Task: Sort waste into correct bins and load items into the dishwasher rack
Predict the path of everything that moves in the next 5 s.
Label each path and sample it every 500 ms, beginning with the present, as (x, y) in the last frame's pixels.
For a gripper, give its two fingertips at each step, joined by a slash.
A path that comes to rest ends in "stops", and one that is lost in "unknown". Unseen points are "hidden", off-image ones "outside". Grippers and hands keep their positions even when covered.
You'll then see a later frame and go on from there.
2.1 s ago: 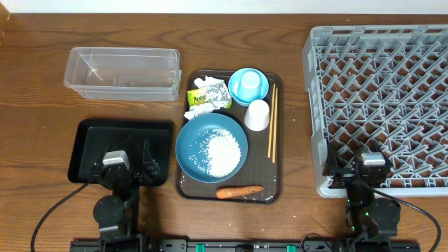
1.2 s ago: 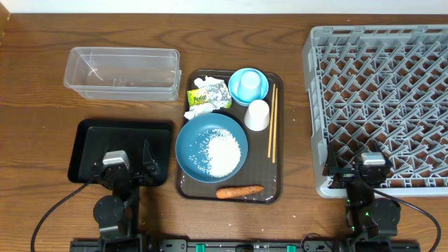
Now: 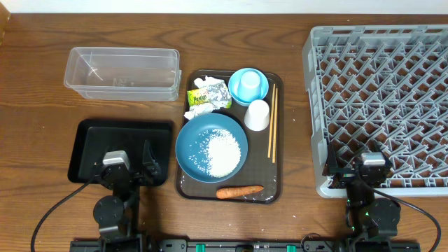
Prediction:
robot's left gripper: (111, 146)/(148, 141) (147, 142)/(174, 147) (159, 139)/(184, 148) (179, 129)/(197, 131) (200, 136)/(231, 142) (213, 146)/(247, 154) (222, 143)/(258, 151) (224, 148)/(259, 155) (224, 149)/(258, 155) (226, 153)/(255, 159) (233, 156)/(258, 161)

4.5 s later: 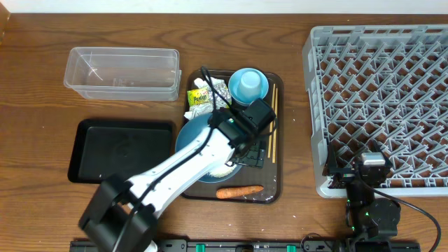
large blue plate: (211, 148) (211, 148) (211, 148) (211, 148) (211, 148) (211, 149) (209, 151) (190, 144) (172, 138) (153, 131) (149, 127)
white rice: (221, 153) (221, 153) (221, 153) (221, 153) (221, 153) (221, 153) (218, 155) (199, 151) (180, 147) (160, 143) (151, 143)
robot's left gripper: (226, 153)/(255, 159) (232, 155)/(257, 161) (236, 154)/(260, 161) (237, 158)/(253, 163) (242, 160)/(248, 162) (243, 160)/(243, 160) (241, 161)/(242, 161) (245, 153)/(246, 153) (215, 125)/(216, 125) (184, 112)/(185, 112) (173, 106)/(173, 106)

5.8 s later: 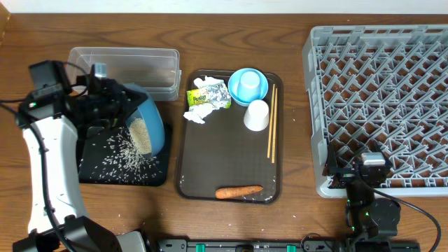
large blue plate: (143, 120) (131, 121) (123, 125) (123, 126) (125, 128) (133, 131) (166, 141) (199, 151) (207, 153) (212, 153) (211, 151)
white rice: (136, 143) (129, 152) (126, 156) stops
robot's left gripper: (145, 97)/(146, 96) (124, 99)/(124, 98) (112, 103)/(112, 103) (113, 104)/(113, 104) (114, 107)/(114, 106) (129, 111)/(129, 111) (196, 133)/(196, 133) (236, 146)/(237, 146) (245, 157)/(247, 158) (246, 152)/(253, 153) (235, 170)/(249, 173)

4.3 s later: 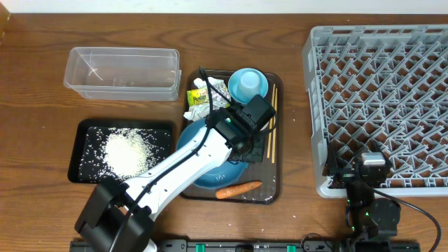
robot's left gripper: (246, 153)/(253, 153) (236, 160)/(248, 162) (248, 187)/(263, 198) (242, 184)/(255, 198) (240, 185)/(252, 199) (237, 185)/(249, 199) (233, 184)/(244, 198) (235, 186)/(243, 194) (242, 182)/(248, 189) (255, 174)/(260, 180) (213, 129)/(220, 132)

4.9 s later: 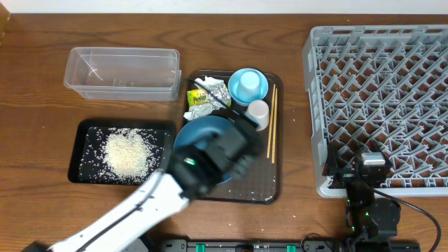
large blue plate: (209, 150) (209, 150) (209, 150) (209, 150) (209, 150) (212, 153) (215, 157) (218, 160) stops
robot's left gripper: (230, 141)/(237, 145) (137, 120)/(144, 116) (125, 139)/(132, 132) (131, 140)/(141, 129) (171, 113)/(197, 103) (210, 146)/(210, 146) (227, 168)/(228, 168) (241, 184)/(242, 184) (214, 140)/(236, 142) (192, 101)/(219, 100) (198, 99)/(222, 104)

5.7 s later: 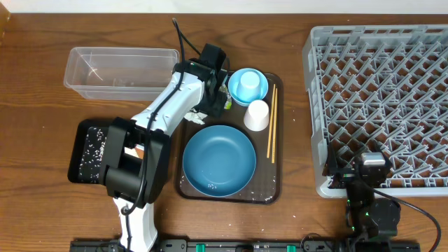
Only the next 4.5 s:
crumpled white napkin: (198, 114) (195, 117) (198, 120) hidden (153, 79) hidden (137, 84) stops
yellow and silver wrapper: (210, 97) (210, 104) (210, 104) (210, 104) (210, 104) (210, 104) (210, 104) (210, 104) (211, 104) (213, 106)
robot's left gripper: (200, 105)/(216, 111) (195, 109)/(207, 114) (199, 113)/(200, 113) (197, 83)/(198, 84) (155, 50)/(158, 50) (140, 66)/(162, 59) (198, 96)/(224, 90) (206, 115)/(230, 108) (211, 112)/(225, 107) (216, 114)/(216, 113)

